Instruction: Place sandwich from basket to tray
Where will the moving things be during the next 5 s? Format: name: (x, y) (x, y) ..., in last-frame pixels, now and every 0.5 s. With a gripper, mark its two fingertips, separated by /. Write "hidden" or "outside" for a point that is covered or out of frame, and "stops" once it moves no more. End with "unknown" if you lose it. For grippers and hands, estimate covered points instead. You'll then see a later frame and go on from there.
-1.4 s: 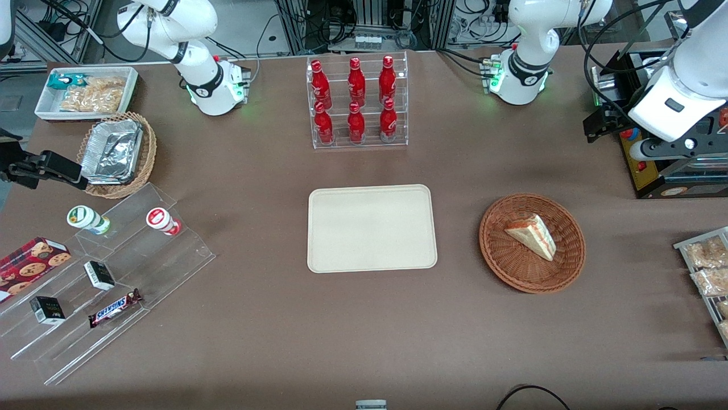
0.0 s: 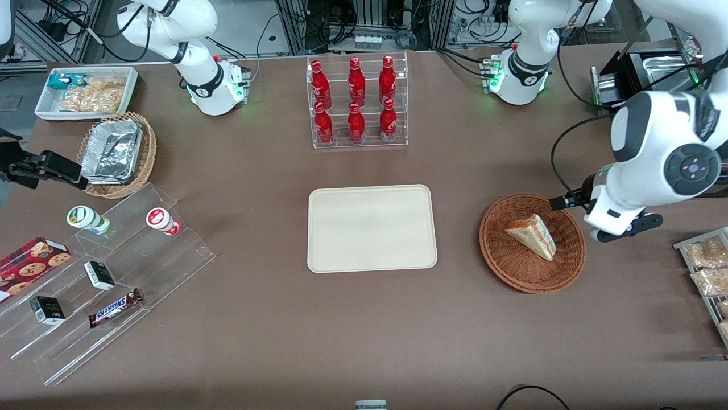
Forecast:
wedge sandwich: (532, 236) (532, 236) (532, 236) (532, 236) (532, 236) (533, 241) (519, 245) (476, 238) (425, 229) (391, 224) (379, 228)
gripper: (557, 203)/(593, 191) (543, 227)/(569, 205) (535, 241)/(553, 215) (528, 246)/(545, 221) (524, 240)/(533, 225) (526, 239)/(530, 235) (522, 239)/(526, 236) (473, 226)/(478, 224) (419, 209)/(424, 209) (391, 200)/(396, 201) (373, 216)/(378, 216)

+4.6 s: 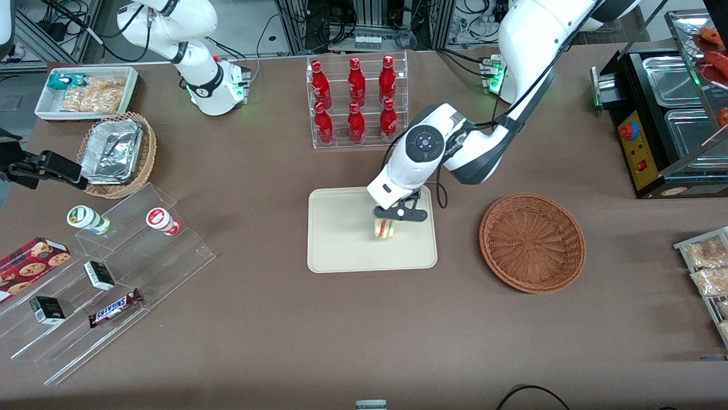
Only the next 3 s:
gripper: (386, 201)/(391, 202) (372, 218)/(376, 218) (368, 222)/(383, 222) (371, 237)/(403, 234) (432, 233)/(469, 227) (528, 200)/(572, 197) (575, 152)/(623, 148)

